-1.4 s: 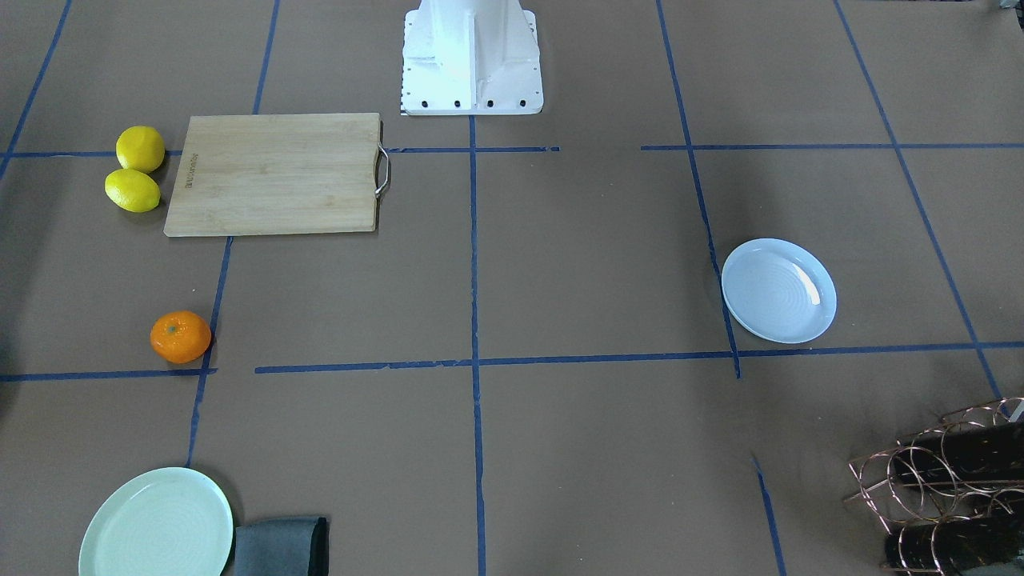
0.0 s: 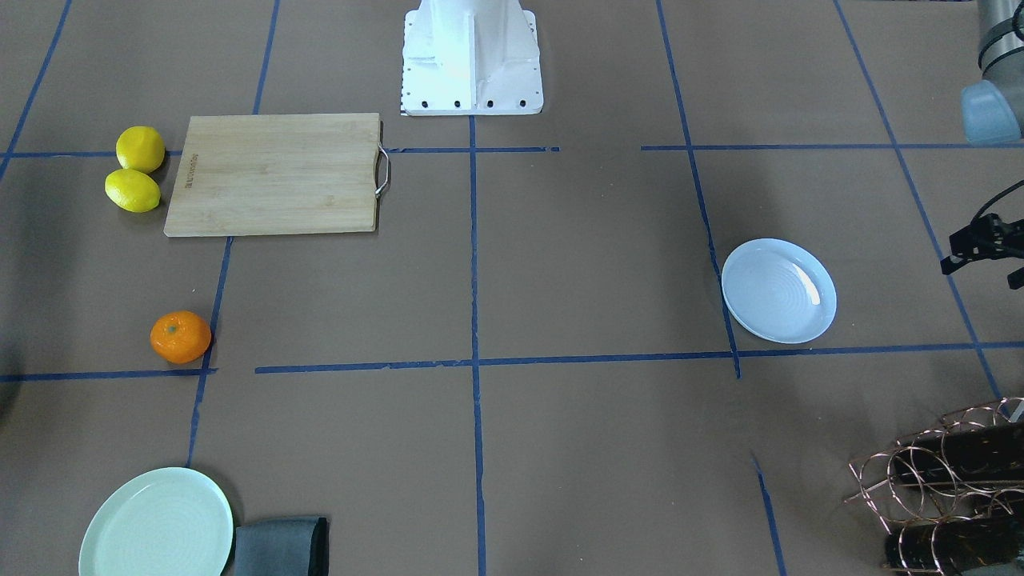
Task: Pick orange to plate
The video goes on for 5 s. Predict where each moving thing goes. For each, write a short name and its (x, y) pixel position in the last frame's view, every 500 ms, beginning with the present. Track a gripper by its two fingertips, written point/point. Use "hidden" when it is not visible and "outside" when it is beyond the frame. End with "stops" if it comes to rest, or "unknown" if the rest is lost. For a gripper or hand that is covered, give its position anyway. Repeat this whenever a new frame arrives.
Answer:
pale blue plate: (778, 290) (778, 290) (778, 290) (778, 290) (778, 290) (779, 287) (780, 284) (781, 282) (684, 296) (579, 312) (508, 323)
robot's left gripper: (1006, 283)/(943, 270) (934, 291)/(879, 285) (879, 288)/(830, 286) (859, 285)/(813, 284) (855, 285)/(815, 284) (844, 286)/(821, 285) (827, 279)/(826, 279) (839, 275)/(838, 275) (694, 286)/(693, 287) (574, 293)/(573, 294) (549, 298)/(548, 299)
robot's right gripper: outside outside outside outside outside outside outside outside outside (9, 334)/outside (17, 334)/outside

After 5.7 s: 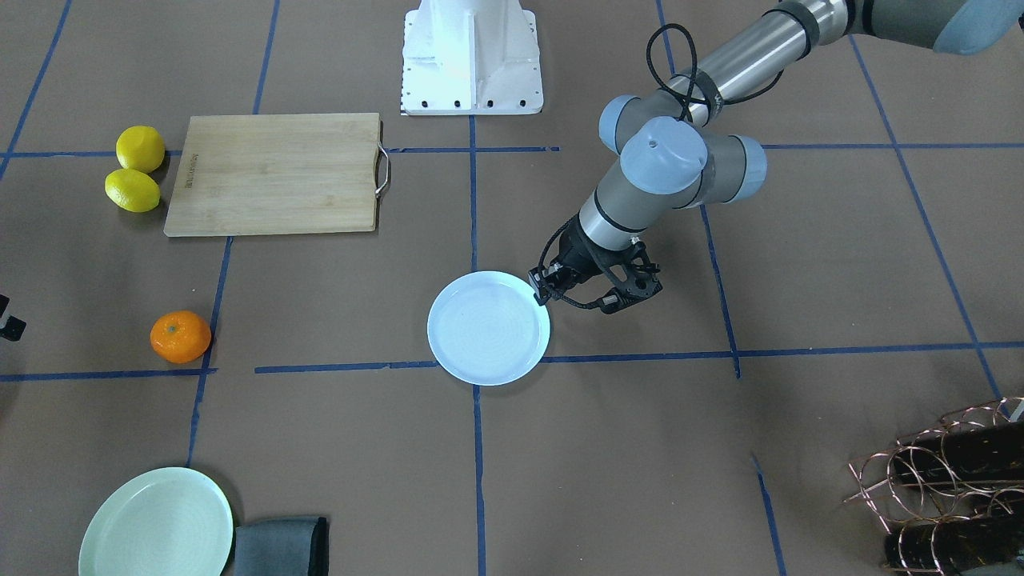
orange fruit: (181, 336) (181, 336) (181, 336) (181, 336) (180, 336) (180, 337) (186, 337) (307, 323) (428, 309) (465, 309) (481, 314)
robot's left gripper: (554, 296)/(542, 300) (622, 287)/(574, 298) (689, 292)/(633, 301) (697, 293)/(640, 303) (699, 294)/(642, 304) (704, 294)/(647, 305) (712, 296)/(656, 306) (796, 313)/(734, 314) (852, 316)/(787, 315) stops
robot's right gripper: (23, 334)/outside (82, 339)/(12, 341) (179, 341)/(117, 342) (210, 334)/(149, 336) (202, 333)/(141, 333) (208, 334)/(148, 335) (213, 341)/(164, 343) (305, 340)/(254, 339) (449, 302)/(403, 298) (502, 314)/(459, 310) (524, 316)/(469, 311)

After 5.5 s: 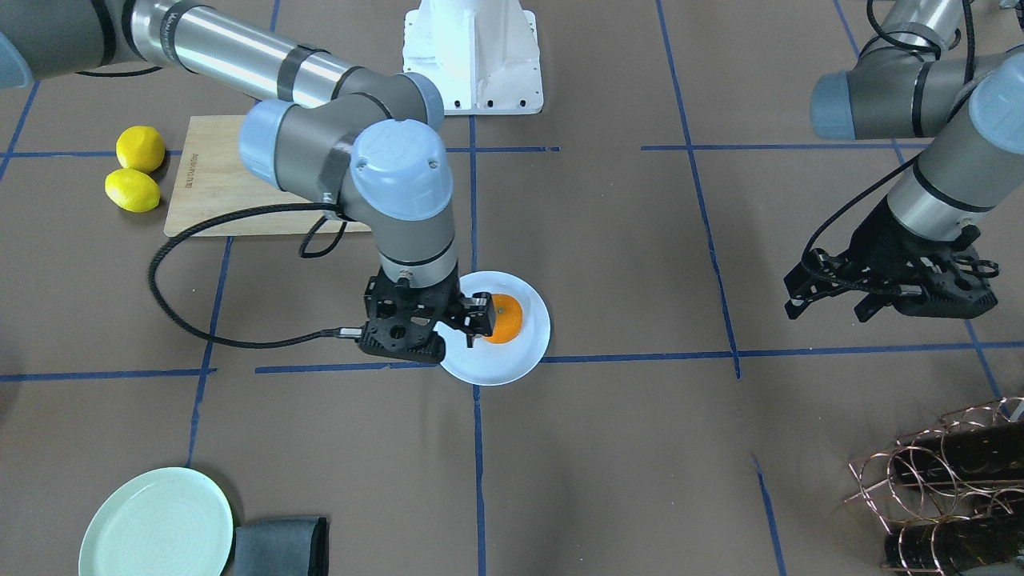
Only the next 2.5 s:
robot's left gripper: (858, 316)/(793, 313) (898, 311)/(833, 308) (1003, 303)/(930, 295) outside outside outside
robot's right gripper: (466, 339)/(402, 330) (193, 366)/(109, 372) outside outside outside outside

